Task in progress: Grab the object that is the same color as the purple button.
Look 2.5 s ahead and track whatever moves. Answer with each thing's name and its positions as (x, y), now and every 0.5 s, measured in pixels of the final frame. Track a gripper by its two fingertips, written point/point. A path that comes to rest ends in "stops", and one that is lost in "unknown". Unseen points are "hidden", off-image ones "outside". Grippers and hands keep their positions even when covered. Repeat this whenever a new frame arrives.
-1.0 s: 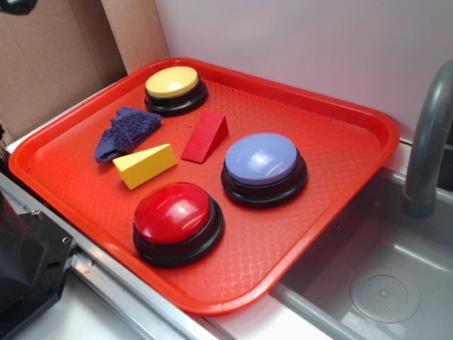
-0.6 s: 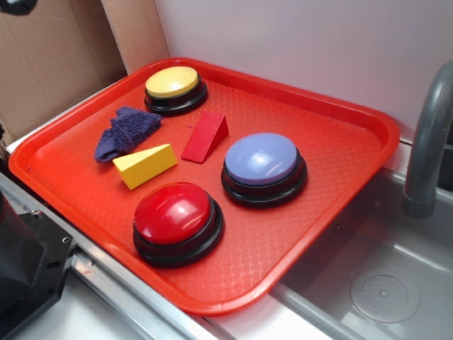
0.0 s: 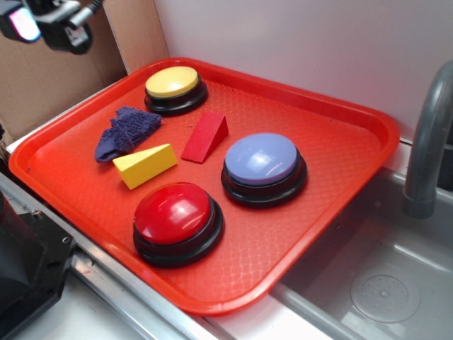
purple cloth: (127, 132) (126, 133) (124, 134) (122, 135) (116, 126) (104, 104)
robot's right gripper: (40, 44)/(80, 51) (68, 80)/(111, 83) (87, 111)/(130, 116) (100, 133)/(142, 140) (109, 134)/(139, 139) (100, 106)/(120, 110)

